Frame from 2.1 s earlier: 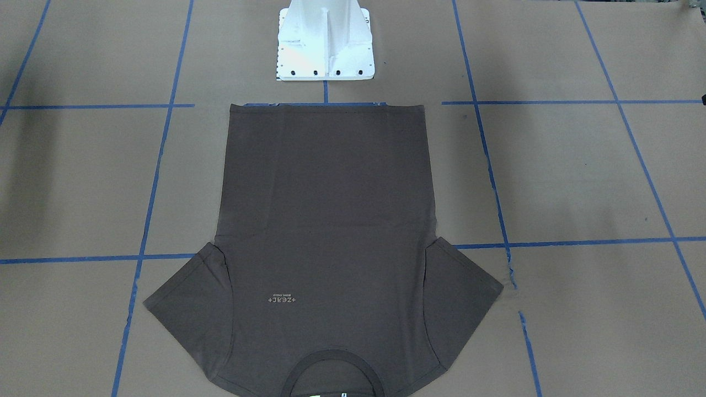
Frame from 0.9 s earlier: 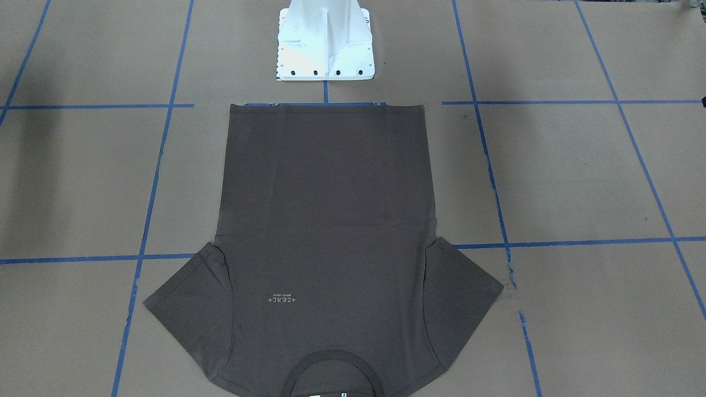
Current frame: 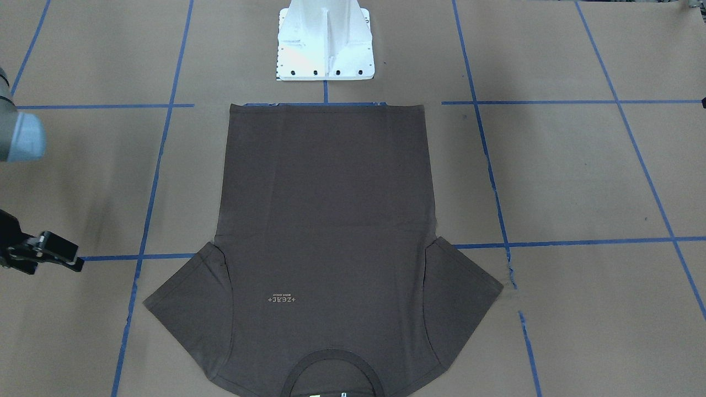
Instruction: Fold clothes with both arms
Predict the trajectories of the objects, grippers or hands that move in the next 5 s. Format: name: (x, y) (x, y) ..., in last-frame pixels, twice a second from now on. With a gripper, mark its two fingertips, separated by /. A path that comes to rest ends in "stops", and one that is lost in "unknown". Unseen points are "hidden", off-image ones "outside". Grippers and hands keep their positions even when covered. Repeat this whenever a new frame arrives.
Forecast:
robot's left gripper: outside/(703, 105) outside/(702, 104) outside/(698, 103) outside/(698, 103) outside/(698, 103) outside/(697, 102) outside/(697, 101) outside/(697, 101) outside/(696, 96) outside/(695, 94) outside/(689, 91)
robot's right gripper: (76, 263)/(32, 266) (152, 306)/(113, 301) (168, 305)/(133, 300) (165, 306)/(134, 301) (163, 308)/(136, 303) (163, 307)/(138, 302) (162, 306)/(146, 304) (165, 305)/(165, 305) (223, 307)/(222, 307) (250, 319)/(250, 319) (262, 328)/(249, 326)

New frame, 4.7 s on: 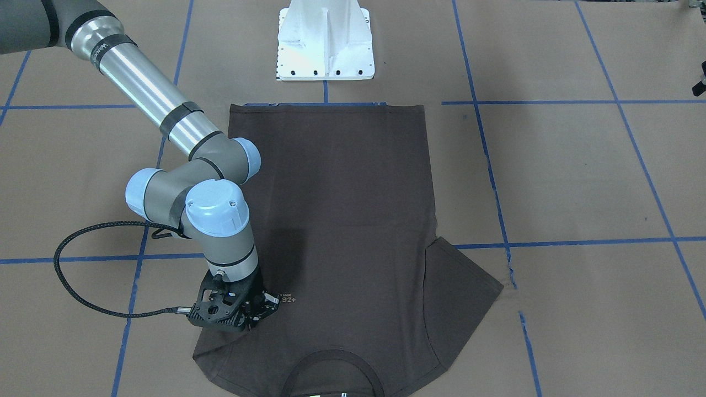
robot's left gripper: outside/(693, 93) outside/(686, 89) (700, 118)/(660, 104) (646, 173)/(607, 167) (586, 223)/(549, 225) (536, 256)/(503, 263) (517, 270)/(487, 275) (512, 281)/(488, 285) (508, 282)/(486, 286) (505, 284)/(486, 287) (486, 290)/(485, 290)
robot's right gripper: (253, 323)/(252, 323) (264, 332)/(240, 328) (229, 318)/(185, 313) (152, 268)/(112, 266) (79, 248)/(41, 248) (62, 245)/(23, 246) (55, 252)/(14, 252) (54, 256)/(11, 257) stops

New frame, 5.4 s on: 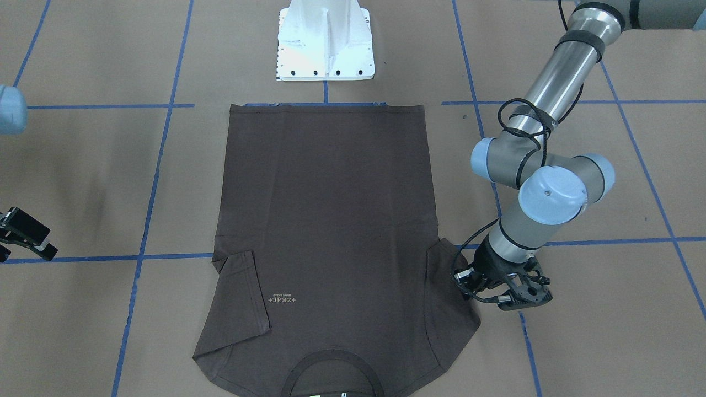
robot's left gripper: (464, 295)/(463, 295) (435, 304)/(434, 304) (420, 305)/(419, 306) (424, 296)/(399, 300) (430, 245)/(403, 251) (422, 191)/(398, 196) (423, 166)/(399, 170) (425, 161)/(401, 165) stops
robot's right gripper: (52, 257)/(9, 259) (52, 257)/(9, 258) (52, 257)/(9, 258) (61, 257)/(19, 258) (123, 231)/(87, 227) (193, 164)/(164, 157) (240, 122)/(213, 114) (248, 107)/(224, 98) (246, 109)/(225, 101) (243, 111)/(225, 103) (238, 111)/(227, 107)

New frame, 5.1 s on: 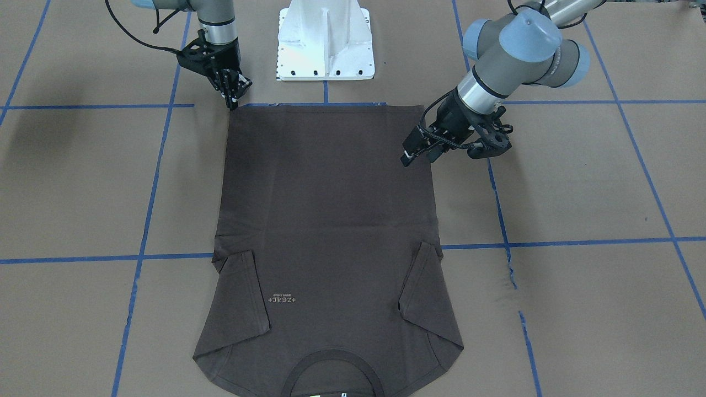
dark brown T-shirt: (328, 259) (328, 259) (328, 259) (328, 259) (328, 259) (328, 259) (328, 259) (332, 236) (337, 224) (341, 241) (344, 255)
robot's left gripper: (428, 161)/(405, 164) (438, 145)/(414, 148) (432, 109)/(405, 112) (428, 102)/(404, 108) (428, 105)/(408, 111) (422, 108)/(415, 110) (416, 106)/(416, 106) (408, 78)/(408, 78) (402, 49)/(401, 49) (408, 102)/(408, 102) (442, 185)/(442, 185)
robot's right gripper: (235, 110)/(231, 108) (235, 108)/(235, 108) (237, 106)/(237, 106) (237, 105)/(237, 105) (236, 106)/(235, 106) (235, 106)/(235, 106) (235, 105)/(235, 105) (236, 92)/(236, 92) (229, 73)/(229, 73) (239, 122)/(239, 122) (221, 217)/(221, 217)

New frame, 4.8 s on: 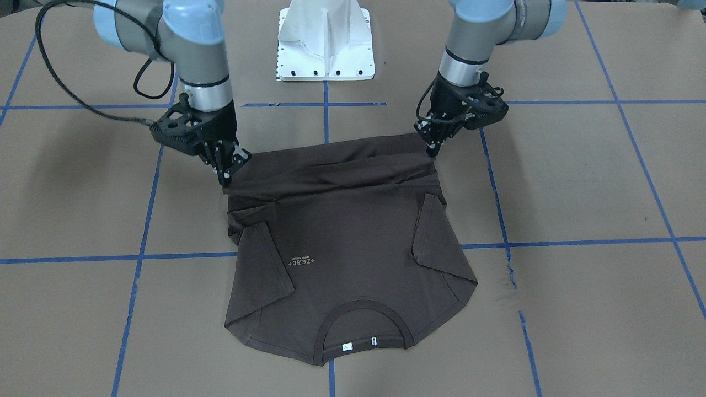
dark brown T-shirt: (343, 253) (347, 259) (350, 264) (349, 266) (349, 267) (349, 267) (349, 267) (349, 267) (342, 259) (322, 237) (303, 216)
robot's left gripper: (431, 154)/(430, 154) (462, 221)/(461, 221) (471, 255)/(470, 255) (472, 271)/(472, 271) (480, 278)/(471, 282) (502, 289)/(494, 293) stops
robot's right gripper: (227, 183)/(227, 182) (224, 266)/(224, 266) (227, 305)/(227, 305) (230, 315)/(230, 315) (233, 332)/(212, 322) (233, 316)/(201, 303) (242, 248)/(212, 238) (241, 214)/(217, 204) (236, 215)/(221, 209) (233, 210)/(233, 210) (225, 162)/(225, 162)

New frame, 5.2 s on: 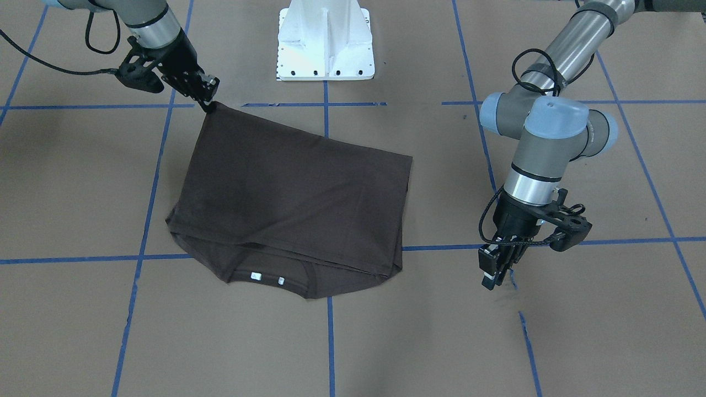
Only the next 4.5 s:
dark brown T-shirt: (293, 205) (266, 146) (262, 138) (261, 138) (261, 138) (261, 138) (261, 138) (272, 146) (293, 162) (309, 174)
robot's left gripper: (496, 283)/(488, 287) (465, 244)/(457, 247) (423, 187)/(410, 190) (391, 130)/(379, 134) (385, 114)/(370, 122) (381, 117)/(367, 125) (379, 123)/(366, 130) (376, 125)/(375, 126) (395, 139)/(393, 140) (415, 210)/(414, 210)
robot's right gripper: (213, 115)/(212, 115) (216, 48)/(216, 48) (222, 26)/(202, 23) (223, 48)/(191, 42) (212, 100)/(182, 91) (210, 111)/(180, 100) (209, 112)/(179, 101) (210, 114)/(180, 103) (209, 120)/(180, 108) (213, 122)/(183, 112)

